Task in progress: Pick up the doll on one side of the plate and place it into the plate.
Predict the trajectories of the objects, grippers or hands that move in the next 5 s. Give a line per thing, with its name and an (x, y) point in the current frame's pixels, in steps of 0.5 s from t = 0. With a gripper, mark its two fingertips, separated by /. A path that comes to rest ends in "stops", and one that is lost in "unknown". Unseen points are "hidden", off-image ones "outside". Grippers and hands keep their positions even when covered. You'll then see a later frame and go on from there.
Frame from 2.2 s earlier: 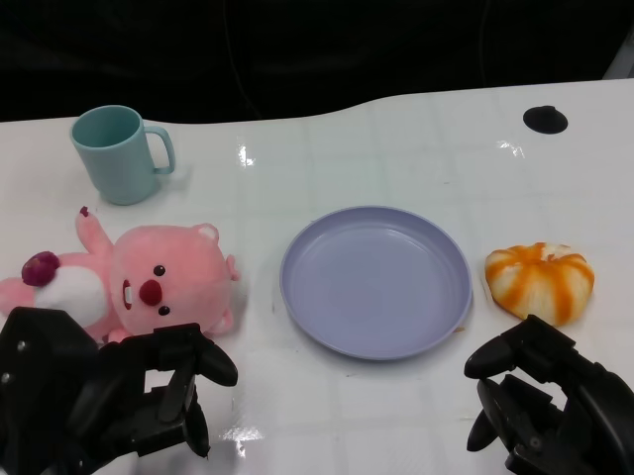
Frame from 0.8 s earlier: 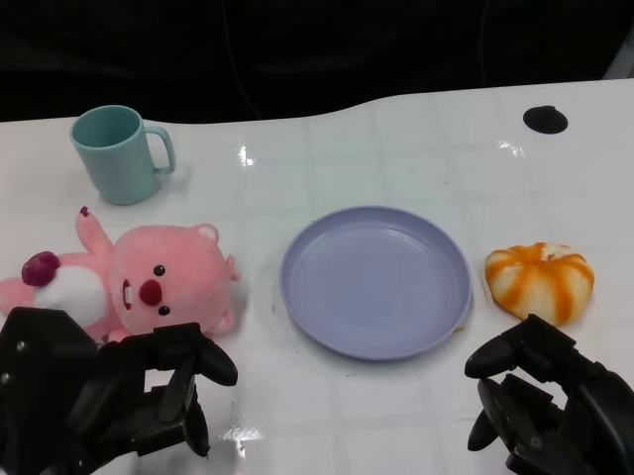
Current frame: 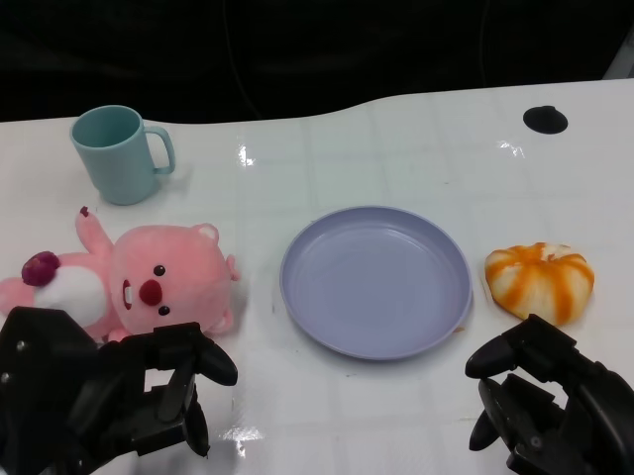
pink plush doll: (129, 287) (129, 287) (129, 287) (129, 287) (129, 287) (129, 287) (129, 287) (129, 286) (131, 281) (133, 275) (133, 273)
left gripper: (204, 455)/(235, 382) (222, 407)/(246, 338) (210, 370)/(229, 291) (179, 340)/(194, 242) (146, 327)/(160, 216) (113, 326)/(127, 205) (102, 320)/(110, 213) (99, 315)/(107, 224) (101, 314)/(111, 236) (106, 309)/(113, 237) (108, 306)/(113, 238)

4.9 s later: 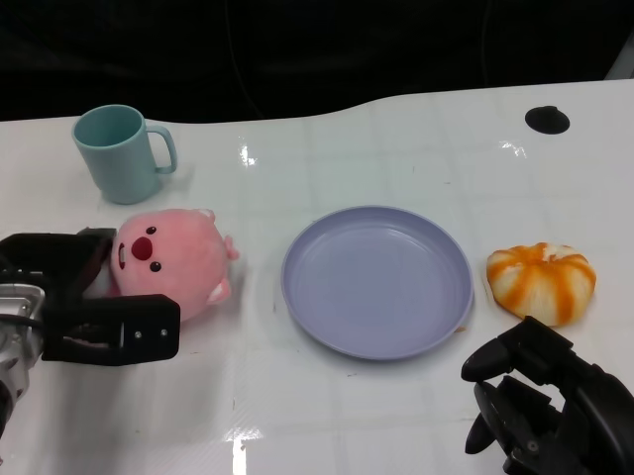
pink plush doll: (133, 273) (134, 274) (133, 270) (133, 260) (162, 234) (245, 219) (332, 221) (373, 228) (388, 252) (366, 268) (359, 271)
left gripper: (107, 307)/(113, 237) (110, 305)/(114, 241) (112, 300)/(112, 234) (112, 290)/(110, 225) (148, 267)/(144, 195) (231, 253)/(231, 177) (310, 252)/(316, 177) (346, 254)/(355, 185) (351, 263)/(365, 203) (332, 264)/(353, 182) (309, 262)/(328, 170)
right gripper: (468, 451)/(464, 377) (468, 455)/(464, 380) (468, 453)/(464, 377) (470, 451)/(467, 375) (469, 454)/(466, 377) (467, 455)/(463, 380) (462, 458)/(457, 382) (458, 459)/(453, 384) stops

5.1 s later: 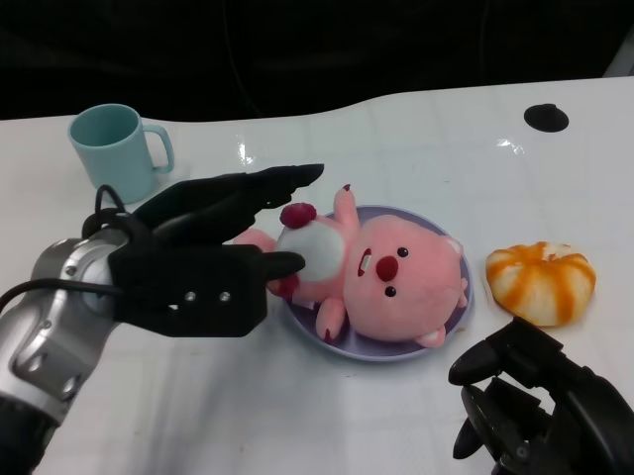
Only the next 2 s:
left gripper: (304, 262)/(323, 168) (257, 310)/(279, 236) (221, 357)/(244, 298) (229, 408)/(246, 333) (236, 458)/(248, 368)
right gripper: (456, 456)/(451, 381) (456, 457)/(451, 381) (459, 458)/(453, 381) (471, 459)/(467, 383) (482, 461)/(480, 385)

